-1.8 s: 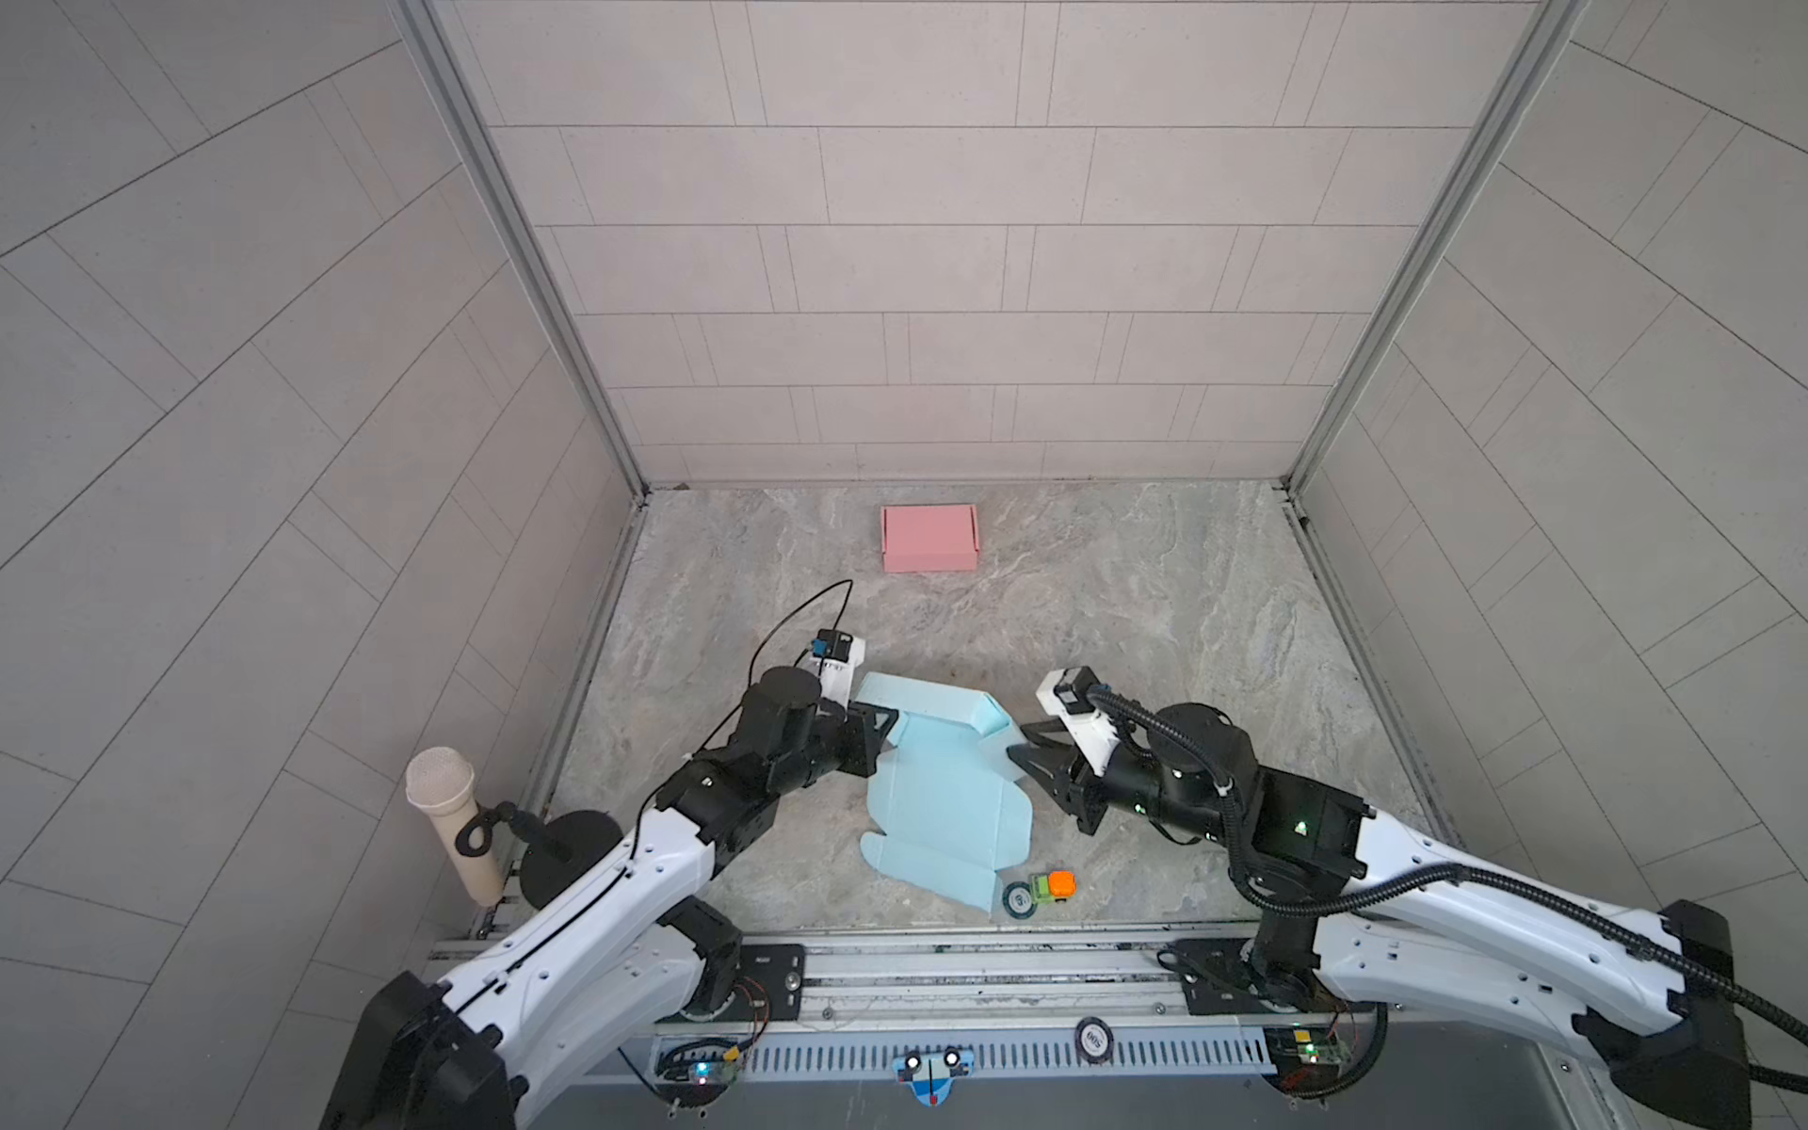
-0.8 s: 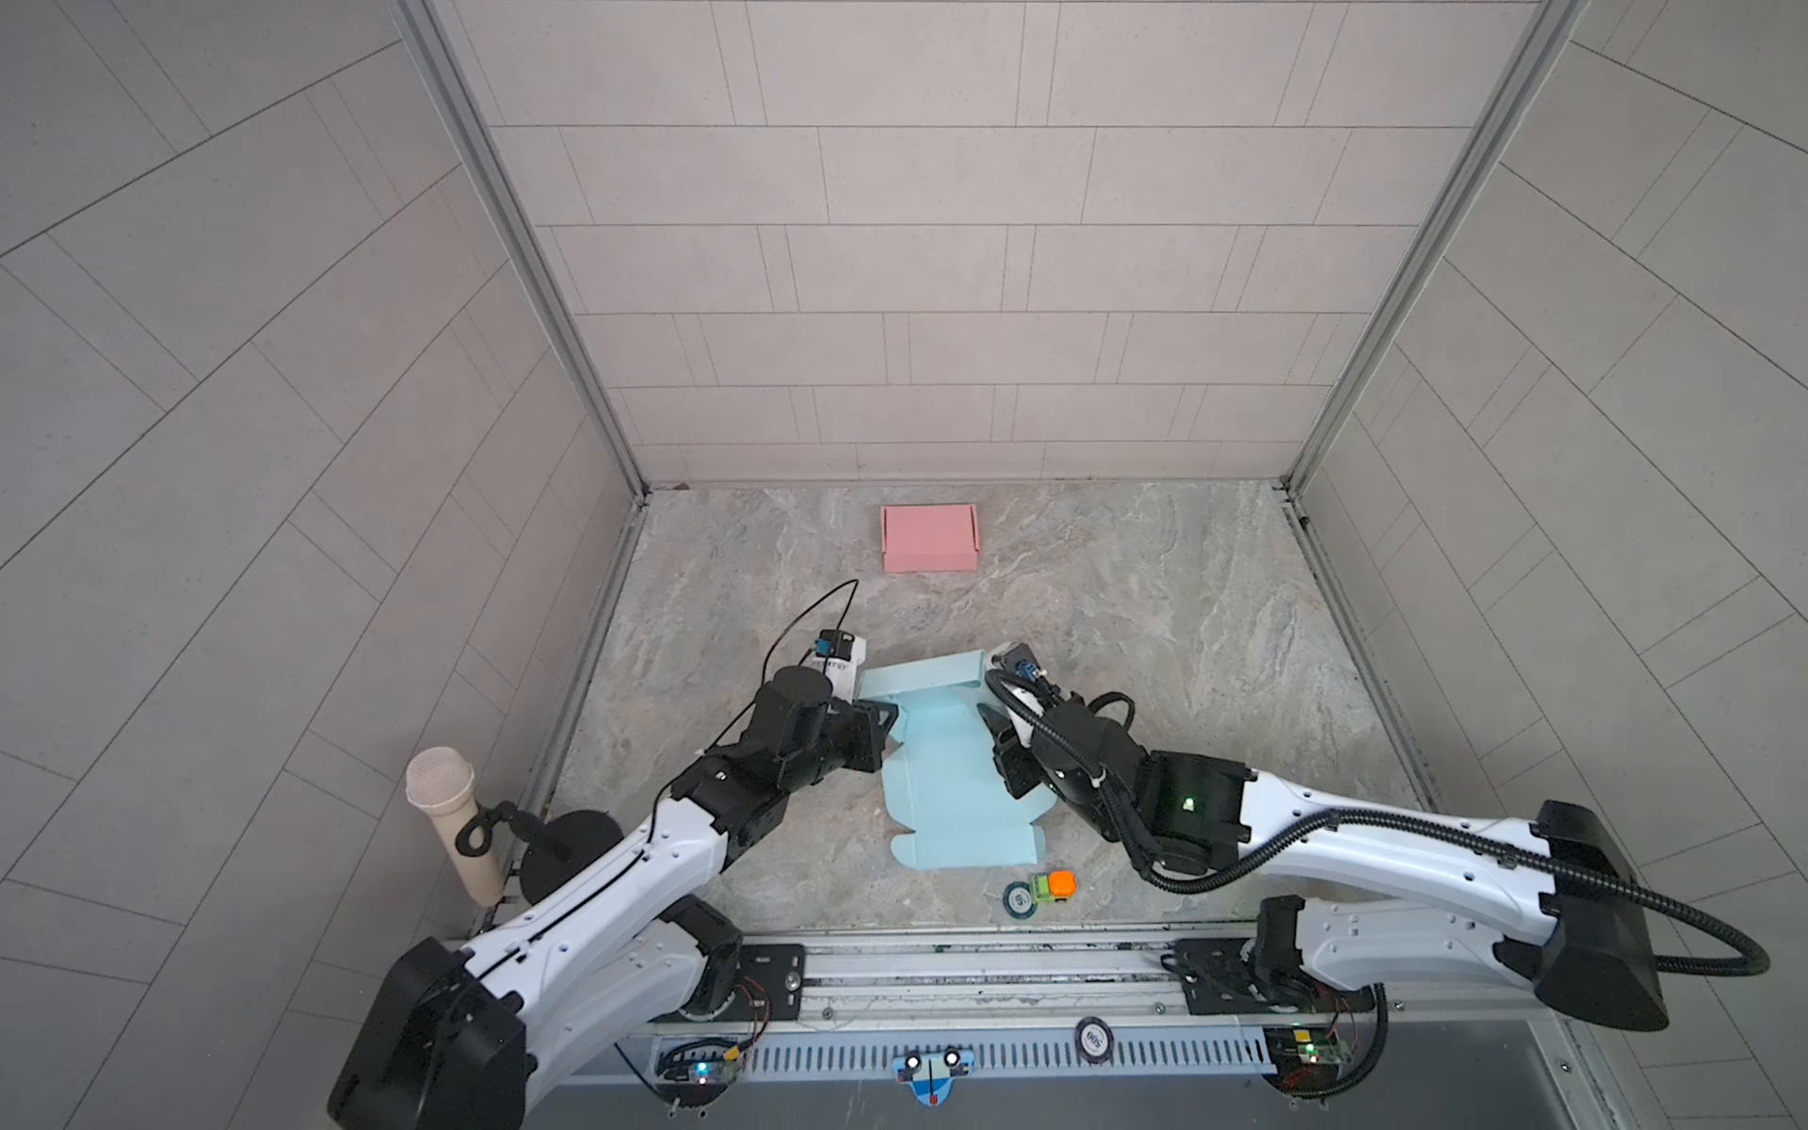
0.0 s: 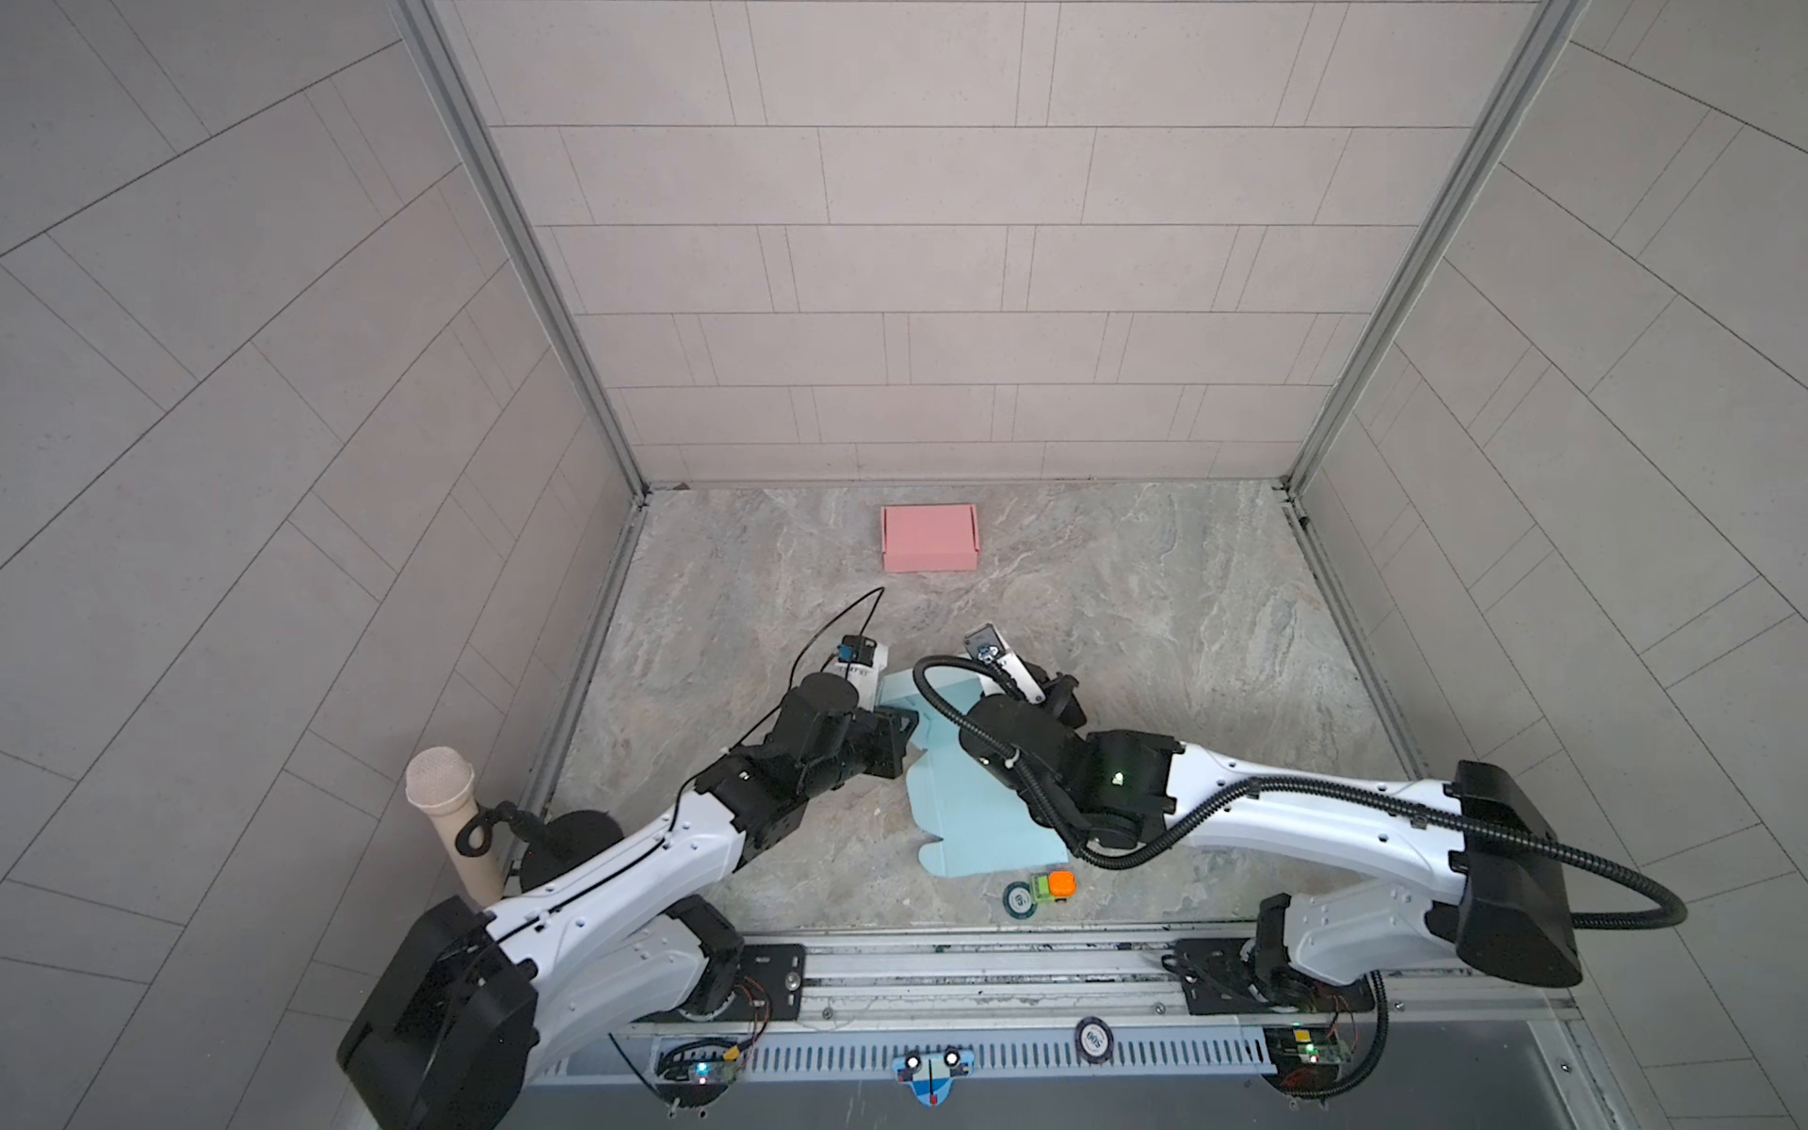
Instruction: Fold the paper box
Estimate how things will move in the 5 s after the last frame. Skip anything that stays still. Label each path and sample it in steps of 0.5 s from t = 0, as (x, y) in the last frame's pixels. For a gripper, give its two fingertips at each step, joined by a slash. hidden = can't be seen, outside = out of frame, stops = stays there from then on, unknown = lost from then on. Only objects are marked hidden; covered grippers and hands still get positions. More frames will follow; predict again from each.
right gripper: (977, 732)/(997, 703) (984, 710)/(1000, 675) (989, 692)/(1003, 653) (994, 696)/(1011, 654) (997, 711)/(1016, 678) (989, 725)/(1006, 708) (991, 722)/(1008, 699) (990, 715)/(1007, 685) (988, 697)/(1003, 661) (982, 686)/(996, 647) (986, 684)/(1002, 643)

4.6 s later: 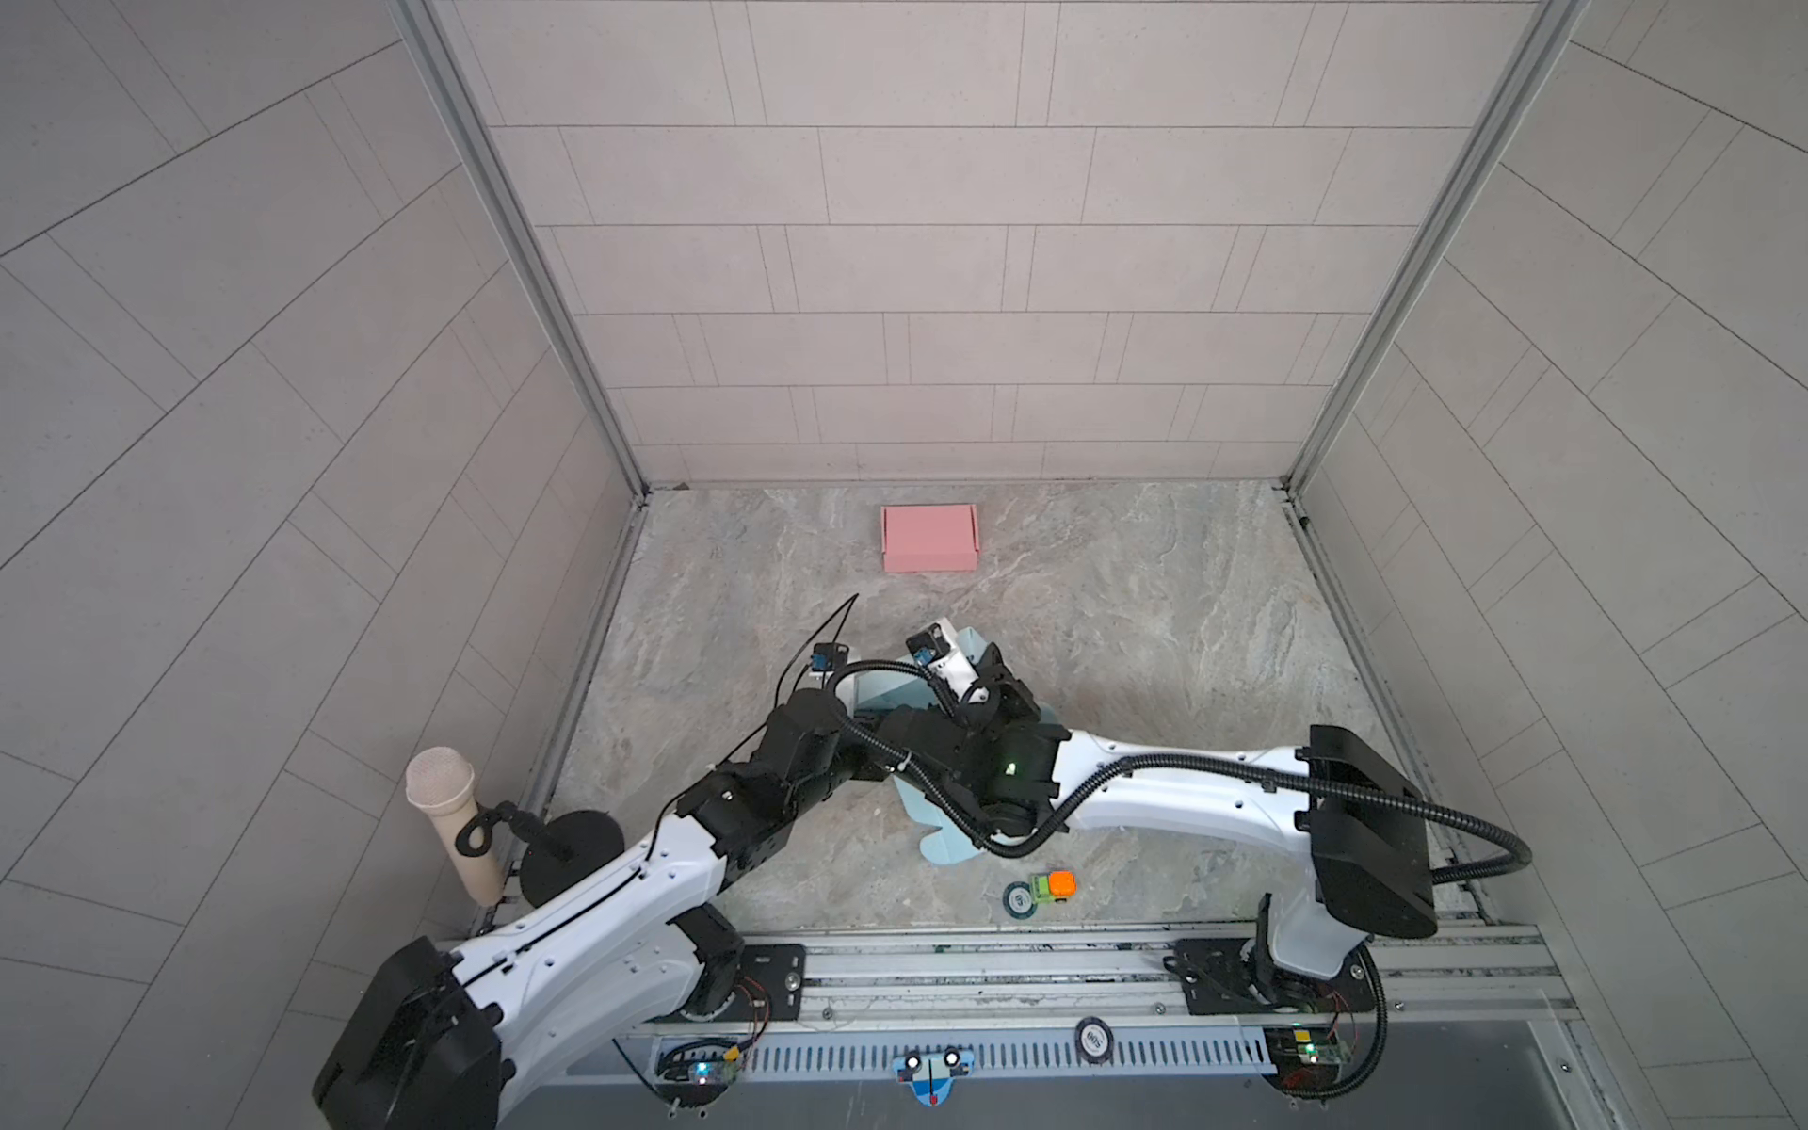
light blue paper box: (963, 740) (963, 741) (963, 742) (962, 748) (956, 774) (949, 799) stops
left gripper: (904, 715)/(901, 746) (904, 713)/(901, 745) (904, 711)/(901, 744) (905, 711)/(902, 745) (912, 723)/(907, 755) (918, 734)/(912, 766) (928, 733)/(921, 764) (935, 736)/(925, 767) (925, 750)/(914, 780) (910, 754)/(900, 785) (906, 750)/(897, 785)
right gripper: (980, 684)/(994, 644) (987, 685)/(1004, 643) (994, 686)/(1013, 642) (1002, 691)/(1019, 644) (1014, 714)/(1014, 658) (1025, 737)/(1009, 672) (1007, 742)/(990, 698) (991, 750)/(971, 719) (979, 763)/(958, 732) (971, 770)/(950, 741) (977, 758)/(957, 728)

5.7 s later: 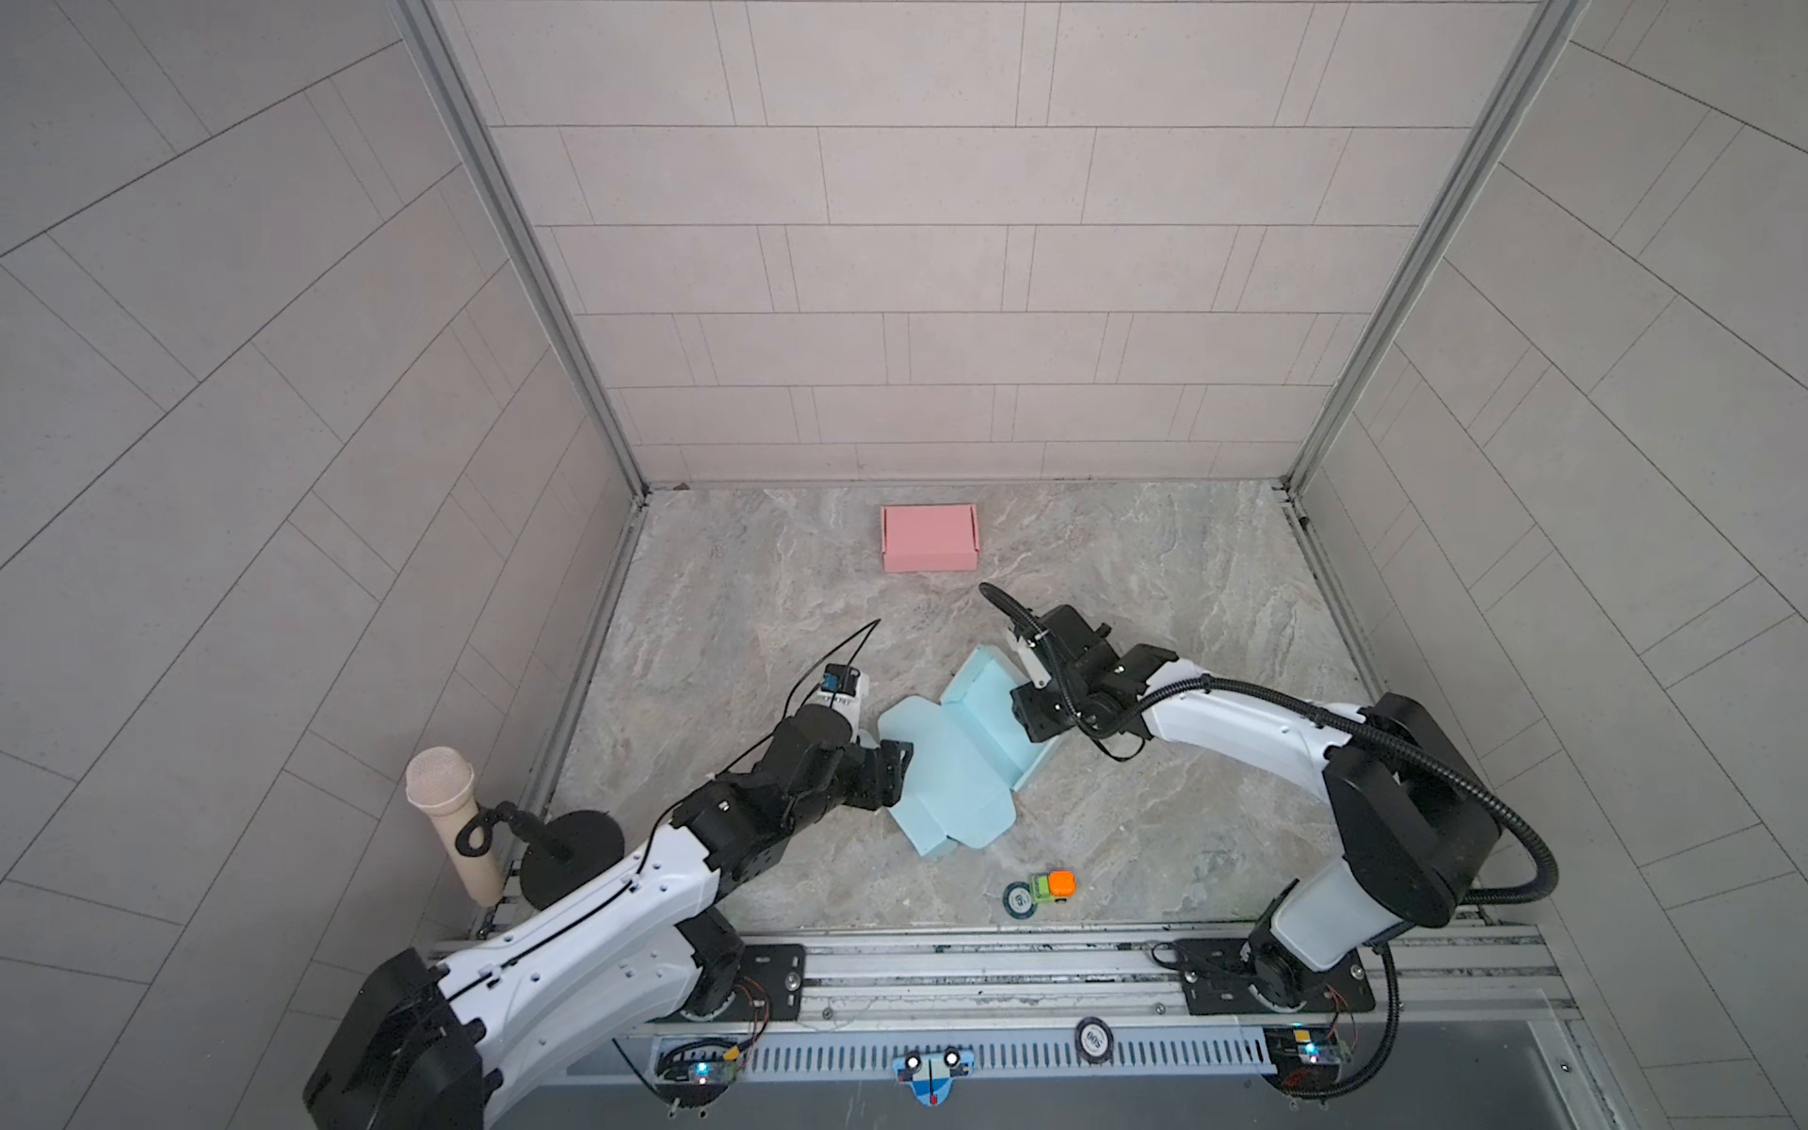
light blue paper box: (969, 746) (970, 741) (972, 736) (977, 733) (980, 735) (967, 740) (940, 750) (927, 773) (925, 787) (915, 780) (918, 763)
left gripper: (912, 746)/(904, 780) (918, 745)/(909, 776) (923, 743)/(914, 772) (922, 738)/(914, 768) (919, 732)/(911, 763) (915, 711)/(907, 741) (915, 690)/(902, 716) (916, 705)/(899, 728) stops
right gripper: (1025, 726)/(1011, 692) (1032, 723)/(1018, 690) (1038, 721)/(1024, 687) (1043, 719)/(1030, 685) (1051, 723)/(1037, 693) (1041, 716)/(1045, 689) (1002, 697)/(1031, 664) (973, 709)/(993, 665) (960, 712)/(978, 673) (958, 709)/(967, 697) (965, 703)/(975, 692)

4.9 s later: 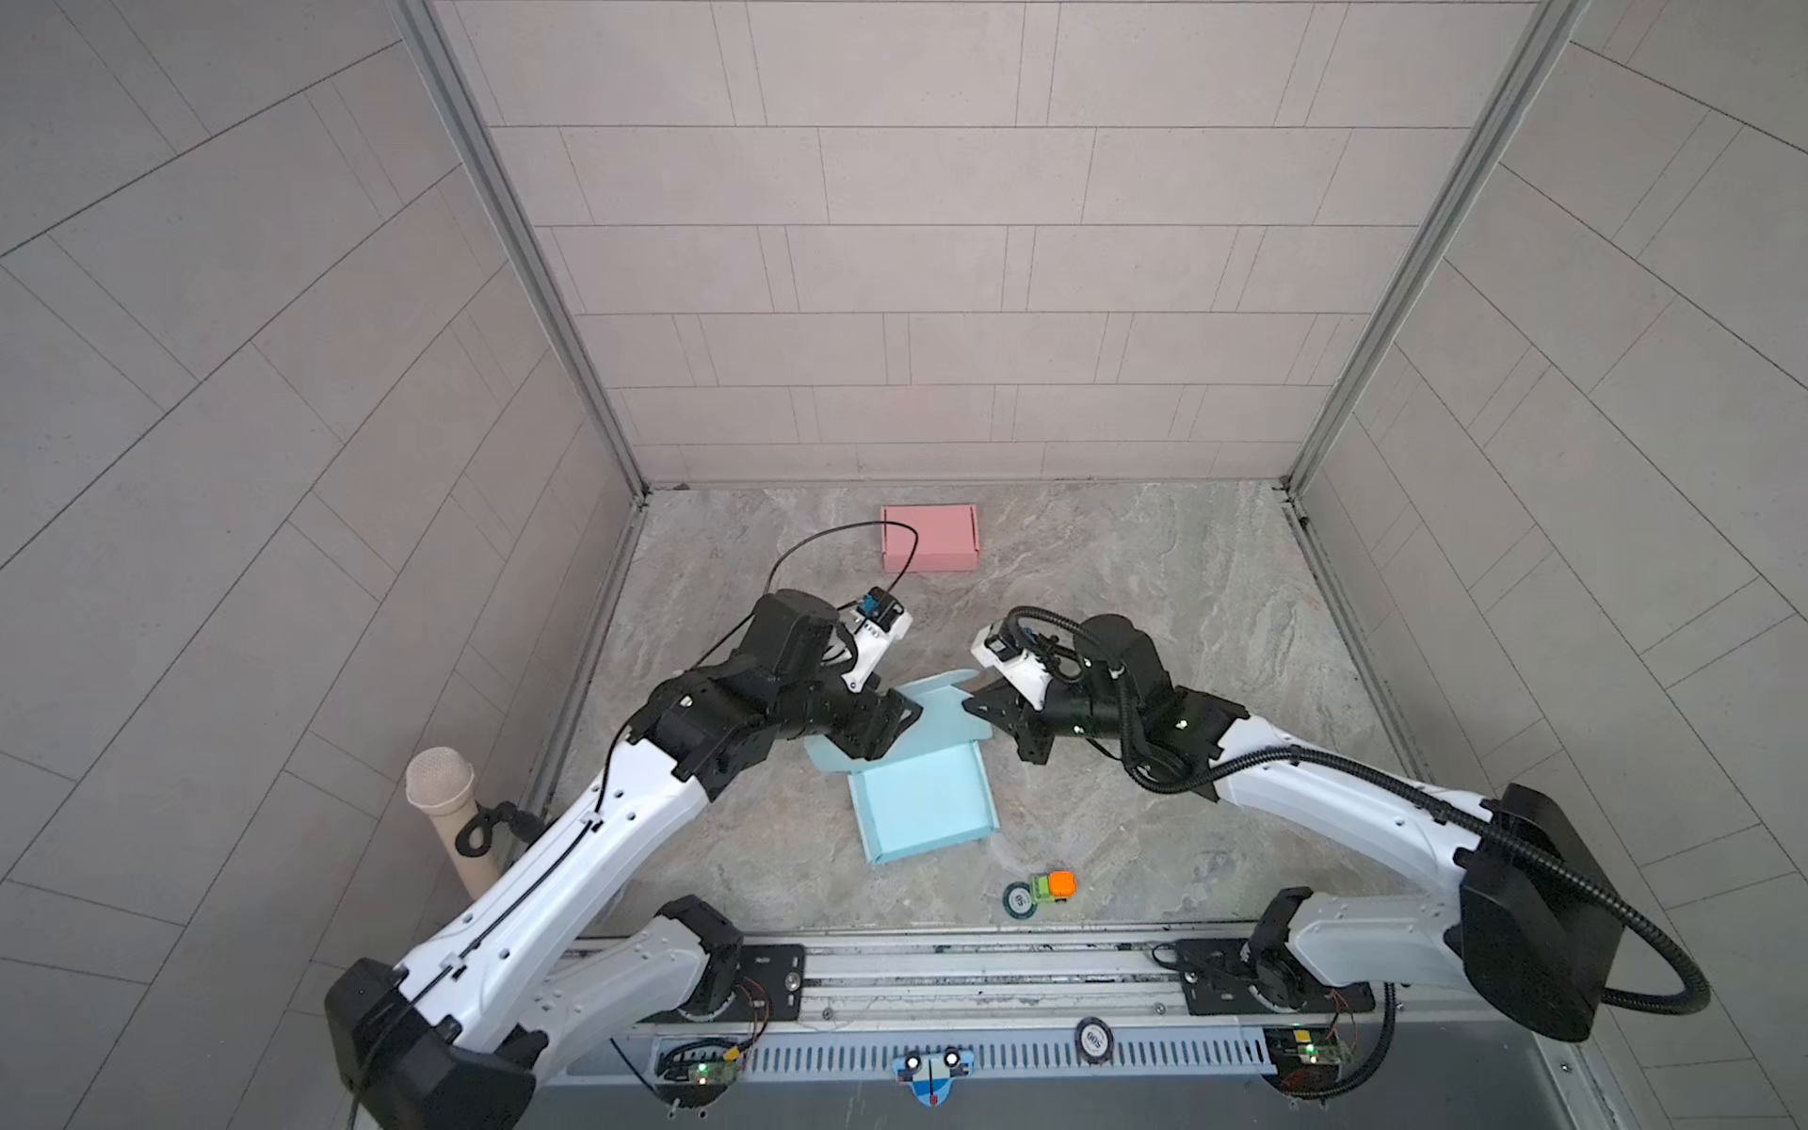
light blue paper box: (912, 766) (944, 748) (951, 738) (955, 733) (958, 725) (958, 711) (958, 697) (960, 693) (960, 694) (961, 696) (966, 710)
left gripper: (921, 709)/(901, 732) (909, 712)/(897, 739) (900, 708)/(891, 733) (892, 712)/(883, 737) (886, 706)/(880, 733) (891, 689)/(888, 718) (897, 672)/(897, 703) (908, 676)/(908, 707) (913, 686)/(913, 717) (919, 696)/(919, 727) (929, 718)/(929, 747)
right gripper: (960, 706)/(972, 695) (987, 686)/(995, 675) (996, 677)/(1004, 668) (999, 674)/(1007, 665) (1001, 671)/(1009, 661) (1004, 669)/(1009, 654) (1005, 665)/(1008, 646) (999, 670)/(1002, 652) (998, 687)/(997, 664) (998, 705)/(992, 676) (1005, 724)/(999, 694)

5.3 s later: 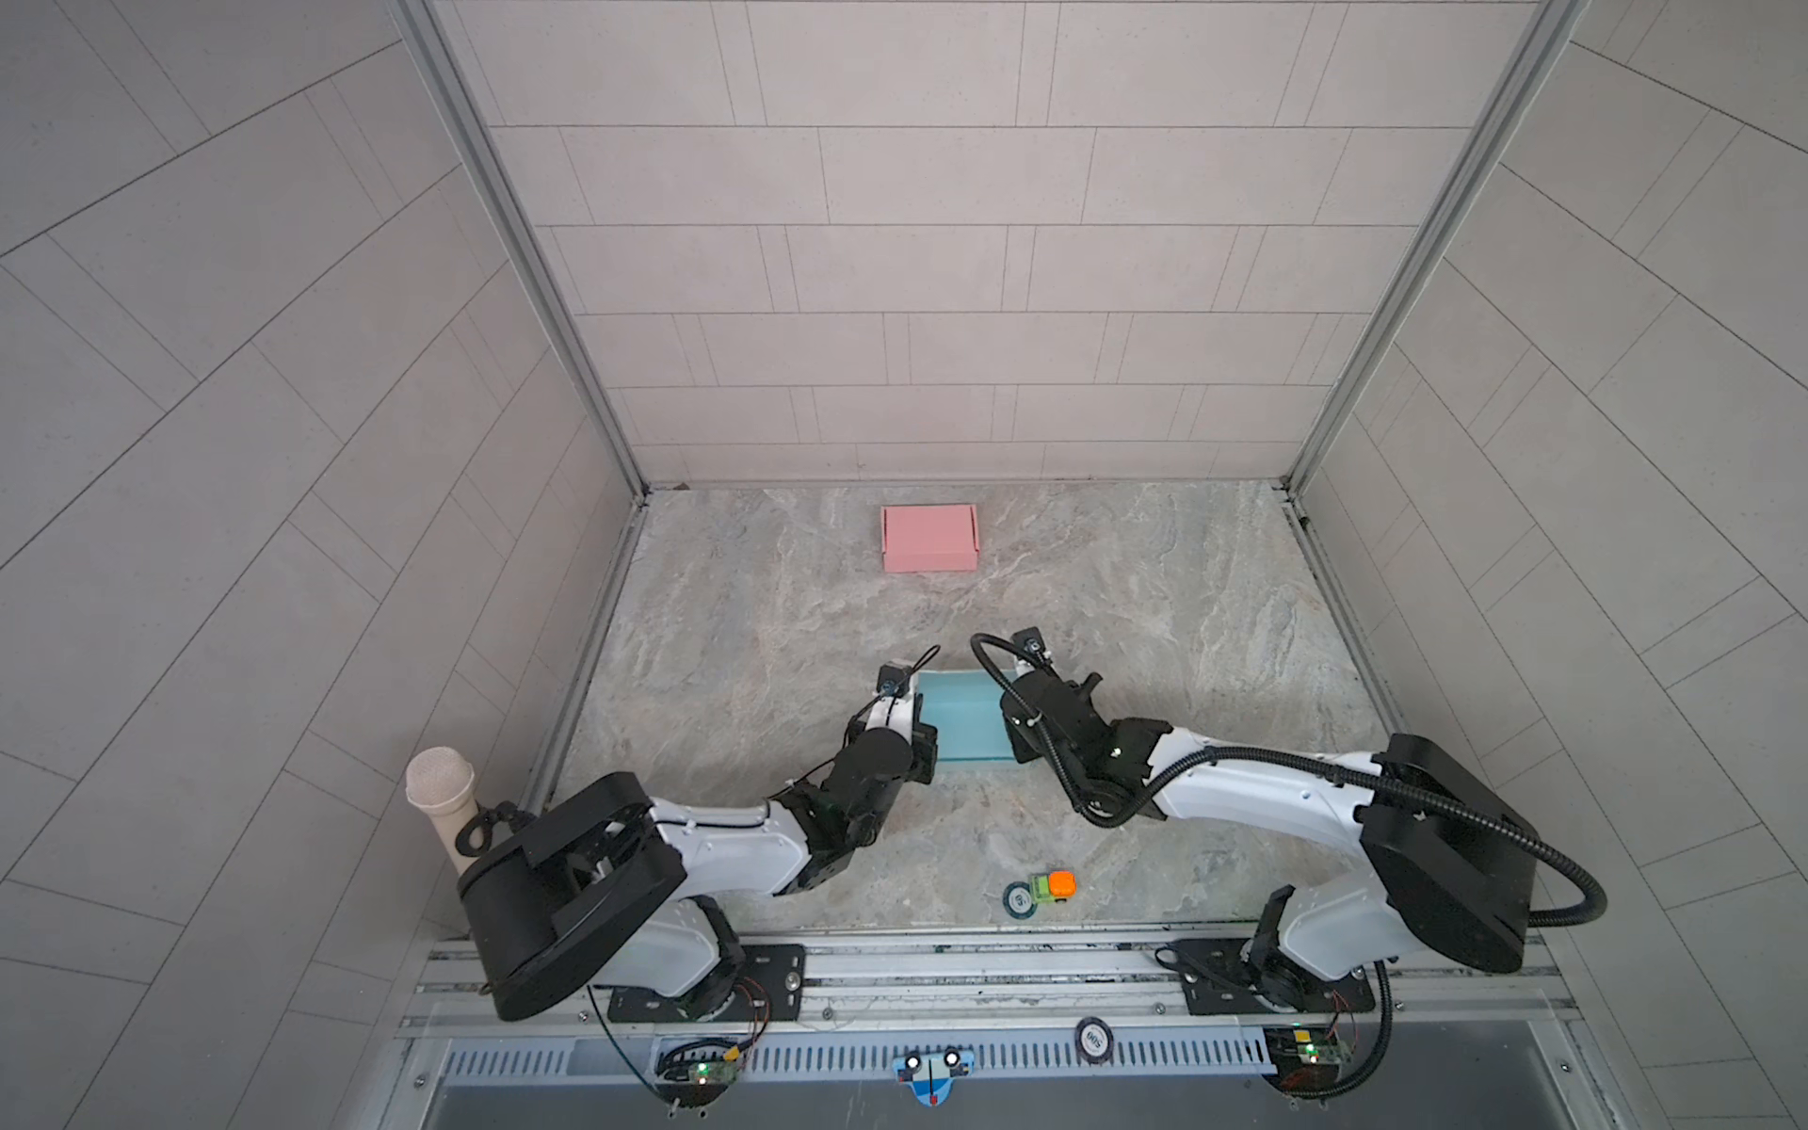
light blue paper box: (969, 718) (978, 719) (987, 720) (989, 720) (987, 730) (986, 740) (991, 745) stops
left gripper: (935, 729)/(935, 757) (942, 740)/(939, 769) (948, 752)/(943, 780) (949, 754)/(944, 783) (960, 768)/(949, 799) (971, 782)/(954, 815) (960, 740)/(946, 773) (956, 715)/(946, 744) stops
right gripper: (1009, 734)/(1003, 703) (1026, 752)/(1021, 721) (1044, 770)/(1039, 739) (1076, 768)/(1062, 718) (1049, 759)/(1039, 716) (1022, 749)/(1016, 715) (1018, 754)/(1011, 723) (1025, 761)/(1016, 733) (1041, 763)/(1031, 737) stops

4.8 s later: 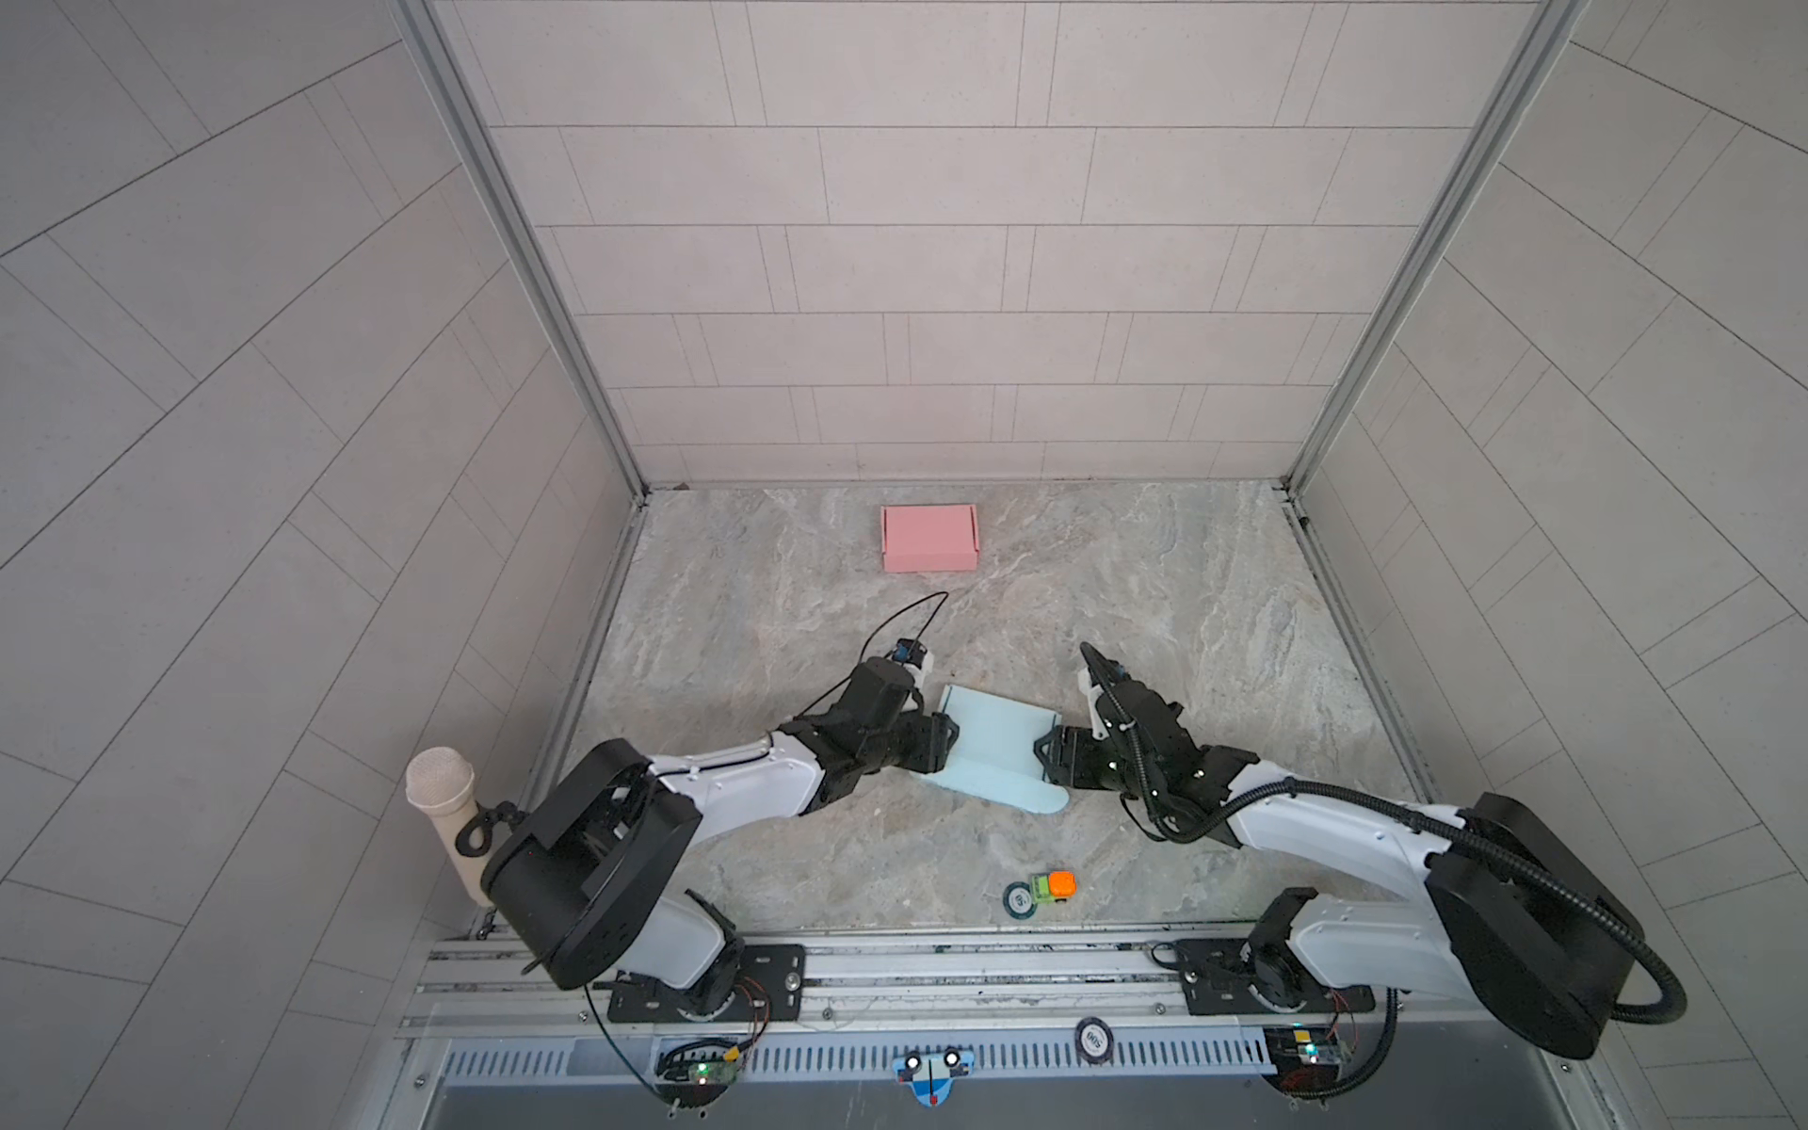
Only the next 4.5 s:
left gripper: (958, 723)/(949, 749) (952, 734)/(944, 757) (952, 736)/(944, 757) (951, 737)/(943, 757) (948, 737)/(940, 757) (946, 734)/(936, 758) (947, 741)/(935, 769) (958, 767)/(945, 793) stops
right gripper: (1042, 760)/(1034, 740) (1037, 763)/(1028, 743) (1030, 751)/(1022, 732) (1024, 738)/(1015, 719) (1020, 725)/(1009, 706) (1025, 725)/(1017, 704) (1041, 744)/(1032, 719) (1041, 778)/(1032, 754) (1030, 782)/(1024, 754) (1024, 780)/(1019, 752)

